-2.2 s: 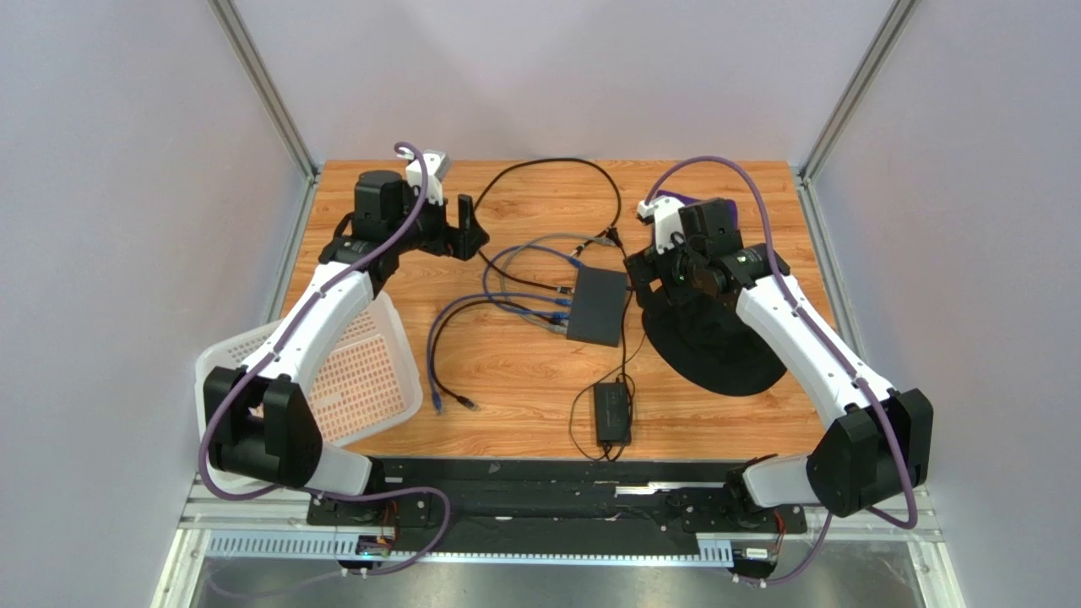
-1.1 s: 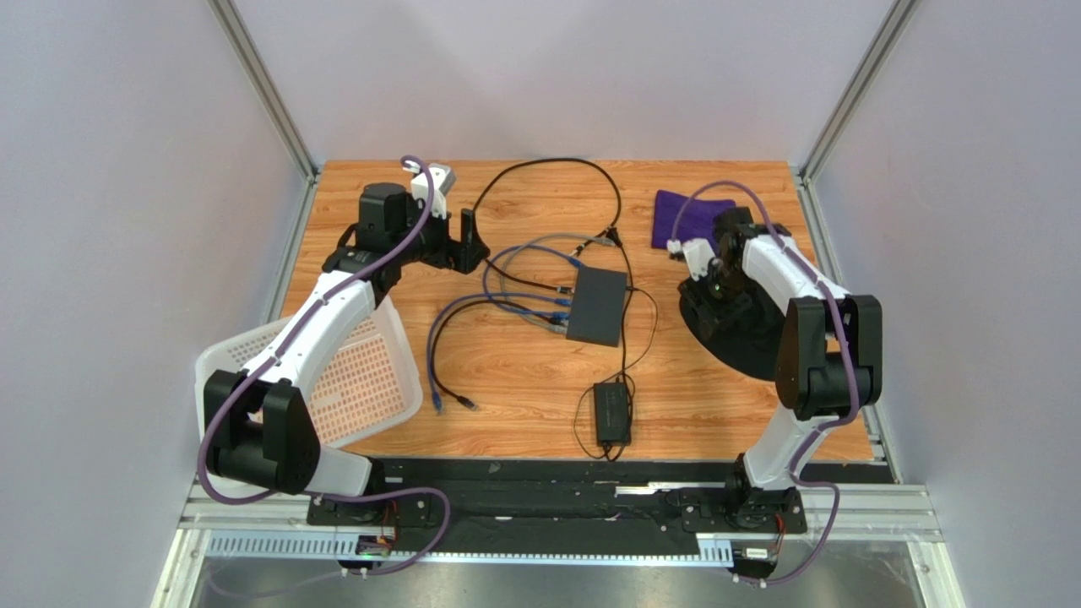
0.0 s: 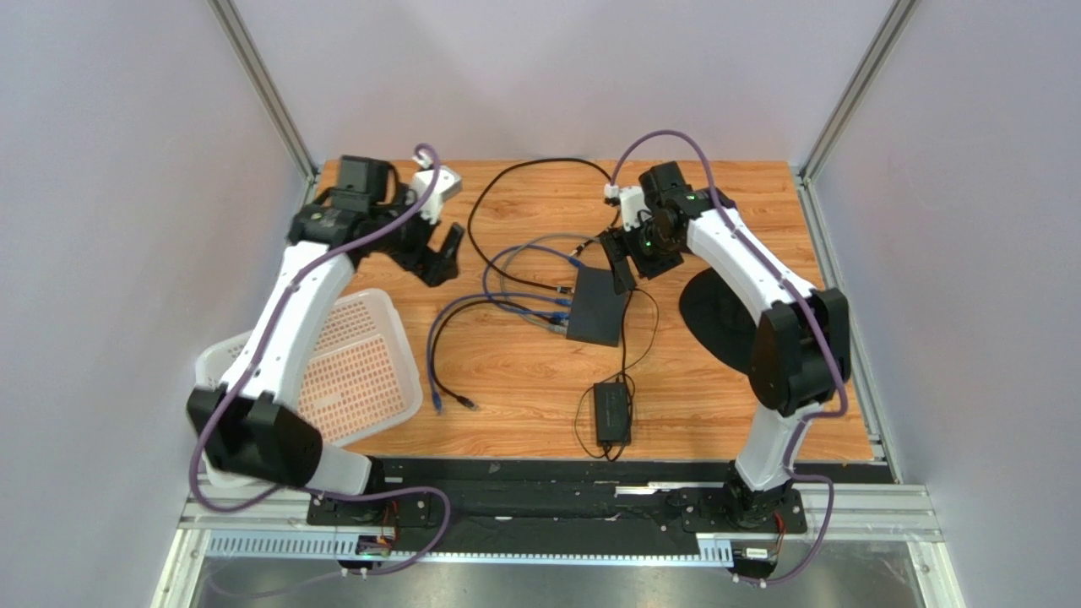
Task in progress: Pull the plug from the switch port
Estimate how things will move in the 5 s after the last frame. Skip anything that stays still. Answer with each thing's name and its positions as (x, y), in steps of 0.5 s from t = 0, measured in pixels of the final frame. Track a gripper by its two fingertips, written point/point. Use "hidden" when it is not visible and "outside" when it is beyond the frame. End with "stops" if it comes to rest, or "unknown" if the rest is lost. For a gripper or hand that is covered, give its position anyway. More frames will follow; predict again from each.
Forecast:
white perforated basket: (311, 383) (311, 383) (308, 351) (308, 325) stops
black network switch: (596, 306) (596, 306) (596, 306) (596, 306) (596, 306) (596, 306) (587, 332) (578, 352) stops
black cable with gold plugs: (540, 220) (540, 220) (540, 220) (540, 220) (540, 220) (540, 220) (537, 228) (527, 243) stops
blue ethernet cable: (524, 279) (524, 279) (524, 279) (524, 279) (524, 279) (524, 279) (517, 295) (508, 314) stops
blue ethernet cable: (476, 333) (476, 333) (476, 333) (476, 333) (476, 333) (476, 333) (466, 348) (453, 372) stops
grey ethernet cable: (534, 277) (534, 277) (534, 277) (534, 277) (534, 277) (534, 277) (530, 292) (521, 310) stops
plain black ethernet cable: (478, 343) (478, 343) (478, 343) (478, 343) (478, 343) (478, 343) (467, 358) (454, 381) stops
left gripper: (432, 285)/(458, 270) (325, 365)/(343, 344) (311, 339)/(328, 319) (341, 268)/(356, 246) (428, 264)/(447, 251) (465, 277)/(488, 266) (462, 284)/(485, 271) (460, 290)/(484, 277) (473, 297)/(499, 287) (498, 277)/(525, 272) (514, 275)/(541, 278)
right gripper: (622, 289)/(649, 277) (619, 295)/(646, 282) (614, 296)/(641, 283) (621, 290)/(647, 277) (615, 273)/(640, 262) (586, 271)/(610, 261) (568, 300)/(590, 290) (552, 321)/(574, 308) (604, 301)/(628, 289) (637, 305)/(662, 294) (631, 319)/(653, 311)

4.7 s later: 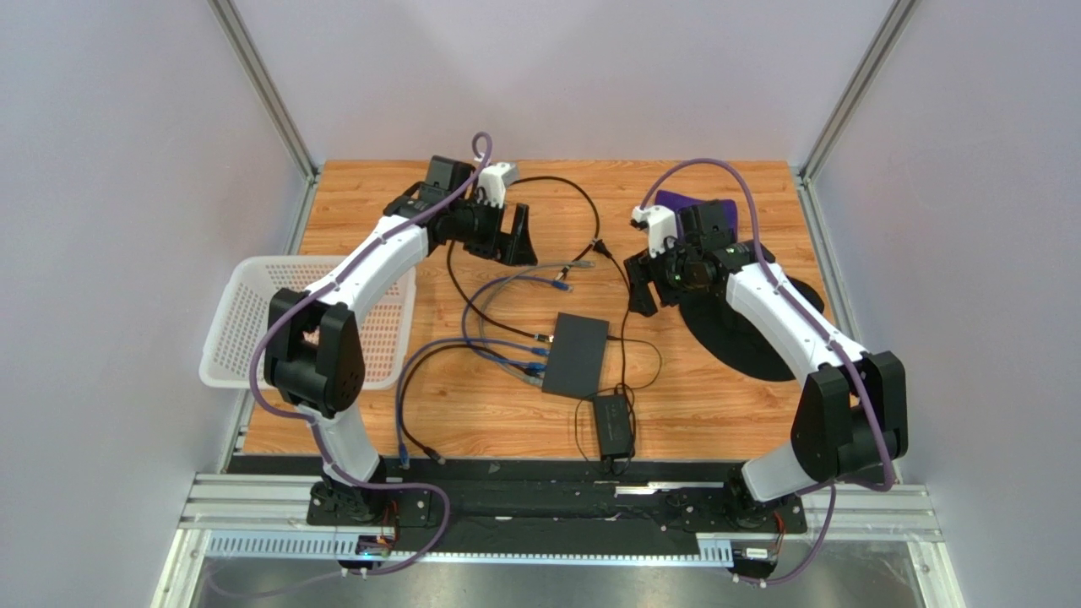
black bucket hat: (753, 316) (753, 316) (753, 316) (778, 324) stops
left gripper: (510, 263)/(537, 260) (517, 284)/(544, 290) (515, 284)/(542, 292) (517, 285)/(544, 292) (532, 301)/(555, 309) (542, 314)/(562, 322) (552, 313)/(564, 318) stops
right gripper: (642, 316)/(665, 304) (623, 321)/(644, 316) (608, 308)/(629, 304) (659, 284)/(679, 283) (657, 306)/(675, 305) (654, 327)/(669, 325) (631, 350)/(649, 352) (617, 355)/(636, 359) (613, 345)/(631, 348) stops

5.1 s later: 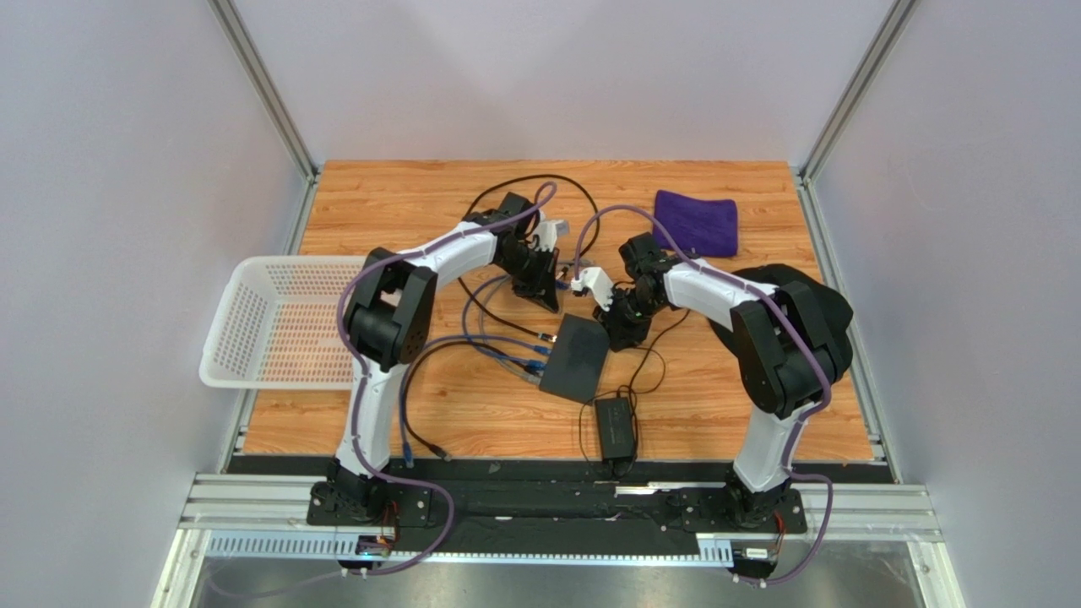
left gripper: (551, 307)/(557, 311) (532, 316)/(541, 316) (534, 336)/(542, 334) (525, 345)/(533, 343) (541, 355)/(549, 354) (556, 351)/(564, 350) (561, 345)/(569, 343) (561, 345)/(569, 343) (561, 345)/(569, 343) (562, 344)/(571, 342) (556, 337)/(564, 335)

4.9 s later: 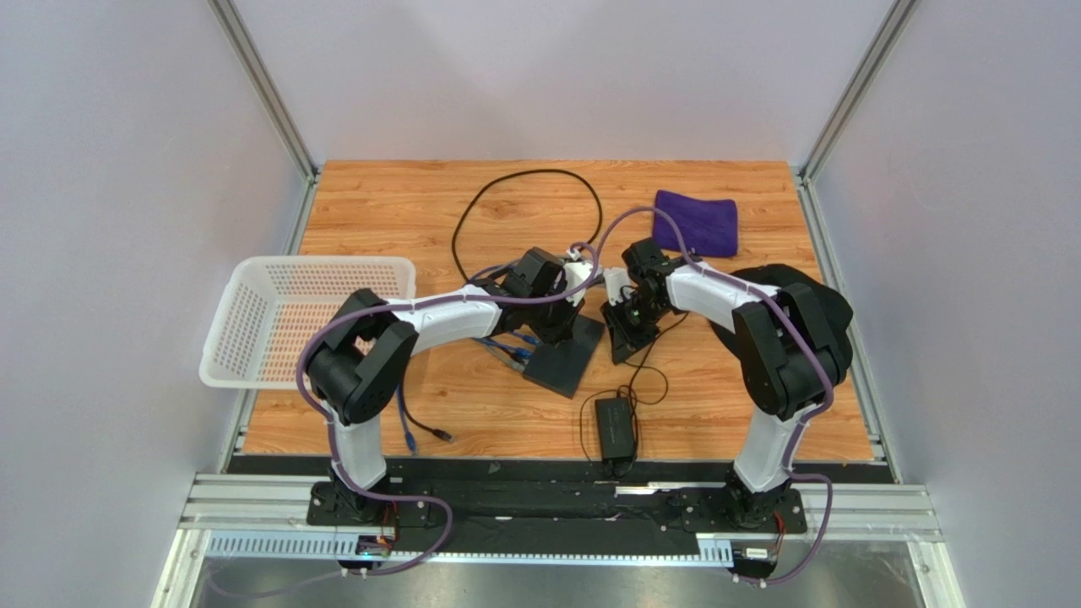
black power adapter with cord: (615, 429) (615, 429) (615, 429) (615, 429) (618, 431) (628, 405) (637, 378) (642, 377) (676, 372) (693, 372) (694, 372)
left gripper: (562, 341)/(571, 339) (500, 301)/(509, 298) (475, 311)/(484, 307) (447, 291)/(457, 289) (438, 290)/(448, 289) (441, 291)/(451, 290) (444, 292)/(454, 291) (443, 297)/(453, 294) (458, 310)/(468, 306) (500, 348)/(510, 345) (520, 362)/(532, 356)
right gripper: (615, 361)/(623, 356) (689, 326)/(697, 323) (624, 351)/(649, 342) (597, 402)/(624, 387) (601, 419)/(634, 413) (621, 383)/(652, 382) (637, 347)/(664, 348) (611, 405)/(638, 400) (623, 370)/(651, 367) (606, 303)/(639, 289) (626, 333)/(643, 323)

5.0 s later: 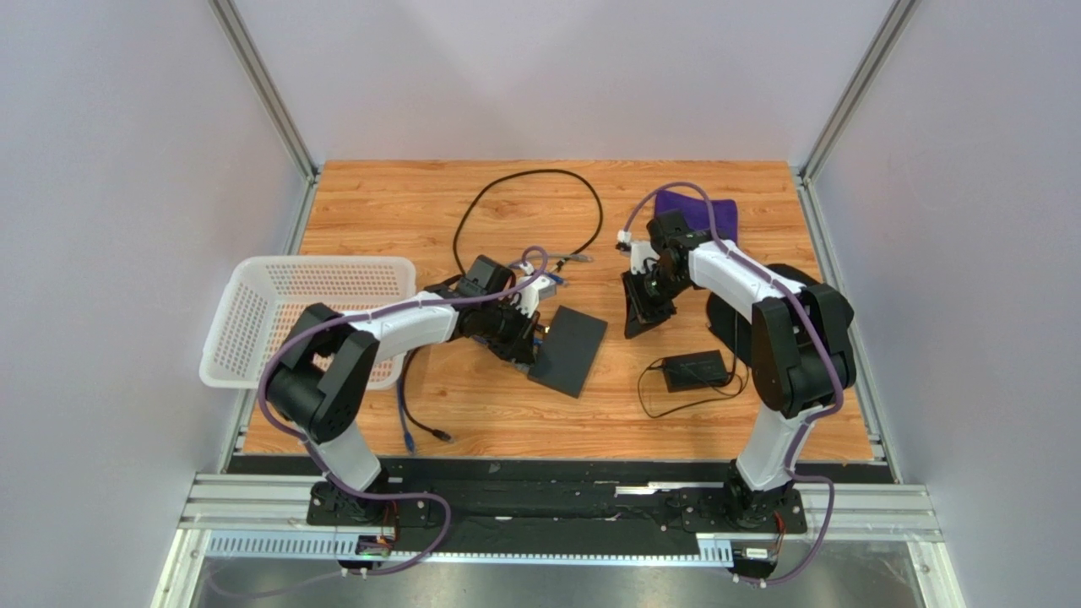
black network switch: (568, 351) (604, 353) (605, 353) (602, 359) (601, 360) (601, 360) (576, 350) stops
black cable with gold plugs: (525, 238) (535, 247) (535, 247) (535, 248) (535, 248) (534, 249) (483, 262) stops
blue ethernet cable: (500, 307) (525, 319) (525, 319) (525, 321) (525, 321) (525, 321) (497, 329) stops
blue ethernet cable: (448, 363) (483, 387) (483, 387) (483, 388) (483, 388) (483, 389) (463, 410) stops
grey ethernet cable: (513, 302) (535, 311) (535, 311) (535, 312) (535, 312) (535, 313) (503, 323) stops
plain black ethernet cable: (449, 372) (486, 397) (486, 397) (486, 397) (486, 397) (486, 397) (468, 421) stops
left gripper: (522, 363)/(534, 356) (570, 355)/(584, 355) (520, 292)/(541, 290) (509, 306)/(531, 307) (530, 293)/(552, 297) (537, 301)/(557, 308) (525, 307)/(544, 314) (525, 313)/(544, 319) (527, 330)/(542, 332) (529, 333)/(542, 334) (532, 340)/(544, 336)
right gripper: (628, 336)/(644, 328) (638, 328)/(649, 323) (633, 316)/(643, 309) (596, 301)/(608, 295) (619, 310)/(649, 300) (610, 334)/(641, 339) (568, 302)/(597, 307) (605, 282)/(630, 282) (581, 328)/(599, 328) stops

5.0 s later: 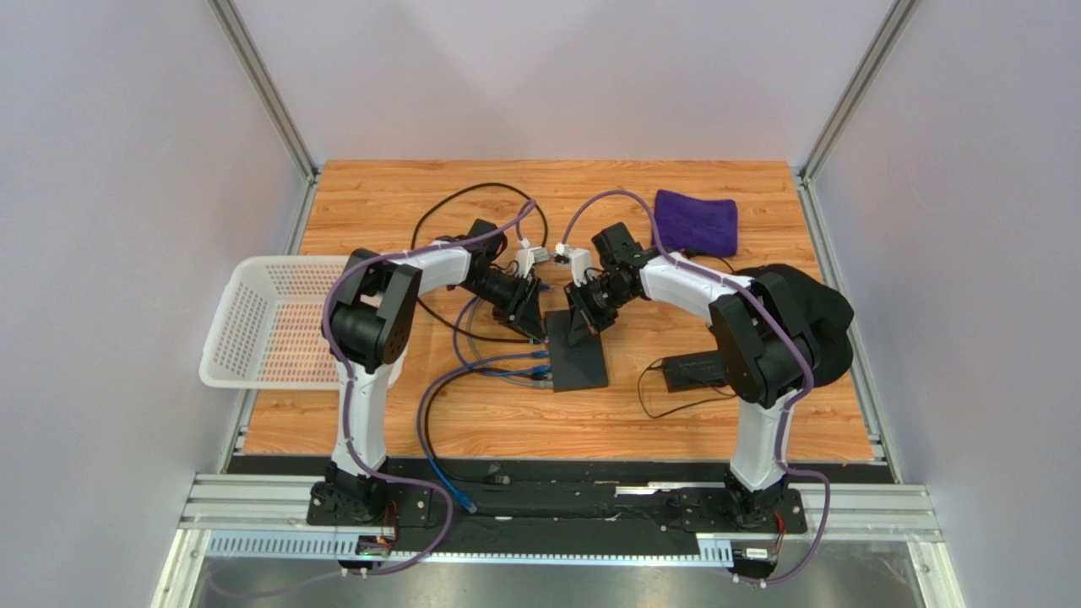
black cable with gold plugs: (483, 262) (483, 262) (483, 262) (483, 262) (483, 262) (481, 260) (478, 259) (470, 251) (463, 232) (439, 213) (431, 223)
left gripper: (532, 339)/(544, 336) (535, 343)/(544, 338) (538, 341)/(544, 337) (539, 339)/(544, 336) (539, 338)/(546, 334) (539, 336)/(546, 333) (535, 335)/(541, 332) (528, 315)/(535, 312) (517, 253)/(525, 251) (488, 191)/(498, 186) (486, 199)/(503, 186)

